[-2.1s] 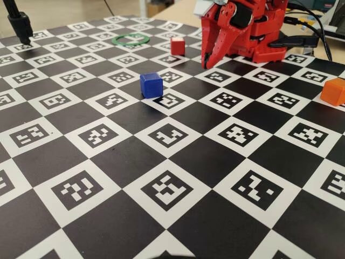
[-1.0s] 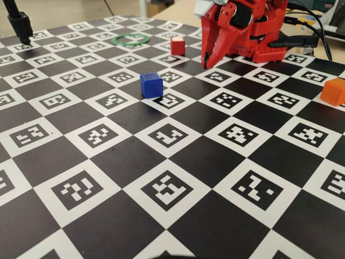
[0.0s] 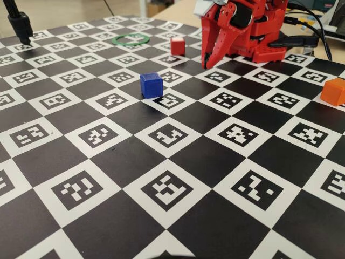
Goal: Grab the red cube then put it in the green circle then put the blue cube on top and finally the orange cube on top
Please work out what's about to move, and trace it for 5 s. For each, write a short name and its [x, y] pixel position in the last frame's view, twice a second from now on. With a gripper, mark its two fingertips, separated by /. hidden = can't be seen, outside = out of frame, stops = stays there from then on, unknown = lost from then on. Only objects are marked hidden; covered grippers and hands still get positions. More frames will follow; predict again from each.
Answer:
red robot gripper: [208, 69]/[204, 68] [208, 69]/[204, 68] [208, 69]/[204, 68] [209, 69]/[204, 69] outside outside outside [176, 16]/[177, 9] [179, 26]/[180, 19] [180, 32]/[181, 25] [176, 36]/[178, 30]

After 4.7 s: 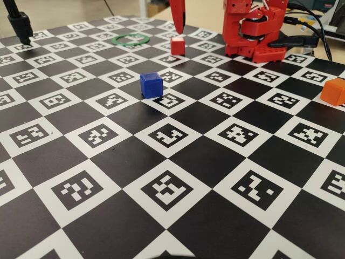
red cube: [177, 46] [177, 46] [177, 46] [177, 46] [177, 46] [177, 46] [180, 46] [173, 26] [142, 6] [138, 11] [133, 16]
red robot gripper: [180, 35]/[182, 28] [174, 38]/[176, 31] [175, 45]/[177, 38] [176, 53]/[178, 45] [177, 58]/[179, 50] [177, 55]/[179, 50] [180, 54]/[181, 50] [172, 34]/[174, 30] [139, 13]/[147, 11] [133, 18]/[142, 16] [127, 23]/[138, 21]

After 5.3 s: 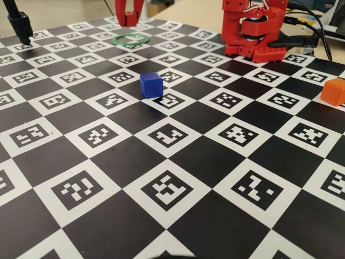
red cube: [130, 19] [131, 26] [132, 33] stops
red robot gripper: [123, 26]/[135, 24] [124, 34]/[136, 31] [126, 40]/[137, 37] [126, 42]/[137, 38] [126, 42]/[137, 38] [122, 41]/[138, 37] [119, 40]/[139, 36] [119, 39]/[140, 34] outside outside outside

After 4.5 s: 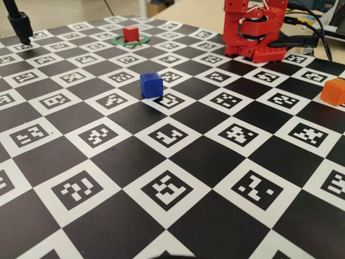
blue cube: [151, 85] [151, 85] [151, 85] [151, 85] [151, 85] [151, 85] [151, 85] [151, 86] [150, 86] [149, 78] [144, 40]
red robot gripper: outside outside [150, 11]/[190, 13] [142, 37]/[183, 36] [125, 64]/[167, 62] [128, 85]/[167, 81] [127, 89]/[164, 85] [129, 90]/[163, 85] [136, 90]/[162, 85] [136, 82]/[161, 77] [133, 43]/[155, 38]

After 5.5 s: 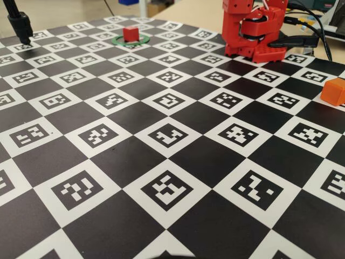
blue cube: [128, 0] hidden hidden [133, 6] [130, 13] [130, 16] [130, 20] stops
red robot gripper: outside outside outside [125, 9]/[140, 5] [123, 16]/[137, 13] [123, 19]/[137, 16] [122, 23]/[137, 19] [122, 24]/[137, 19] [117, 22]/[139, 18] [118, 18]/[142, 15] outside

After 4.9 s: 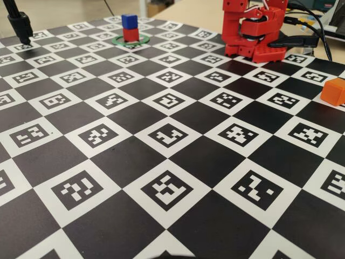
red robot gripper: outside outside [199, 27]/[234, 21] [247, 26]/[274, 22] outside [327, 45]/[344, 39] [329, 58]/[344, 50] [340, 80]/[344, 70] [322, 95]/[344, 83] [316, 99]/[342, 87] [316, 102]/[341, 90]

